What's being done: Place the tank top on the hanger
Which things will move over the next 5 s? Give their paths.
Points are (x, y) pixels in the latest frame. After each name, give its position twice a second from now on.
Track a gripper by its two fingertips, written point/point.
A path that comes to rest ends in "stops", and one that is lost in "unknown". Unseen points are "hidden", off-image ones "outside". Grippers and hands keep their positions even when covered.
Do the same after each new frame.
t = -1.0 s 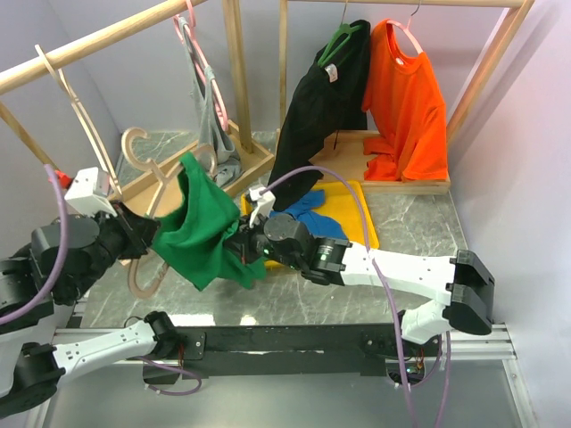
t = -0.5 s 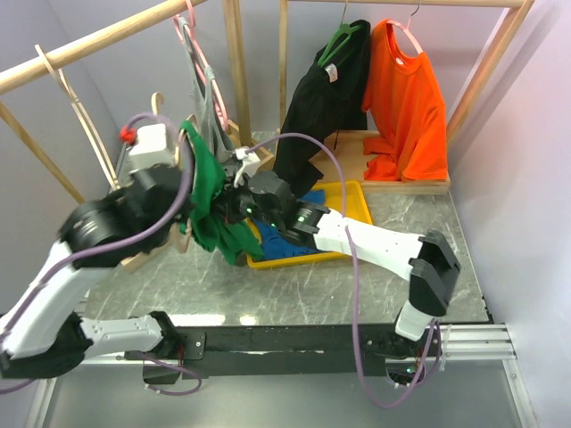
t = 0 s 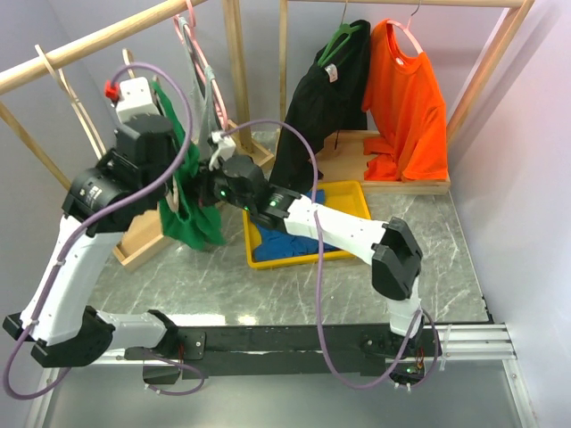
green tank top: (185, 174) (171, 161) (181, 170) (183, 171) (185, 171) (188, 167) (186, 160) (181, 153) stops
beige wooden hanger: (158, 136) (153, 120) (156, 121) (157, 119) (160, 119) (161, 113) (160, 103) (151, 92) stops
robot's left gripper: (161, 143)/(163, 143) (158, 127)/(160, 127) (162, 130)/(164, 130) (164, 129)/(166, 129) (168, 125)/(170, 124) (169, 122)/(171, 122) (167, 111)/(169, 110) (158, 100)/(160, 99) (157, 102)/(164, 100) (128, 106)/(169, 91) (199, 125)/(241, 122)
robot's right gripper: (183, 189)/(183, 189) (160, 159)/(160, 159) (173, 191)/(192, 186) (180, 213)/(198, 207) (207, 247)/(224, 239) (214, 253)/(232, 244) (214, 255)/(231, 246) (215, 255)/(233, 246) (215, 254)/(233, 244) (218, 251)/(239, 240) (270, 225)/(294, 218)

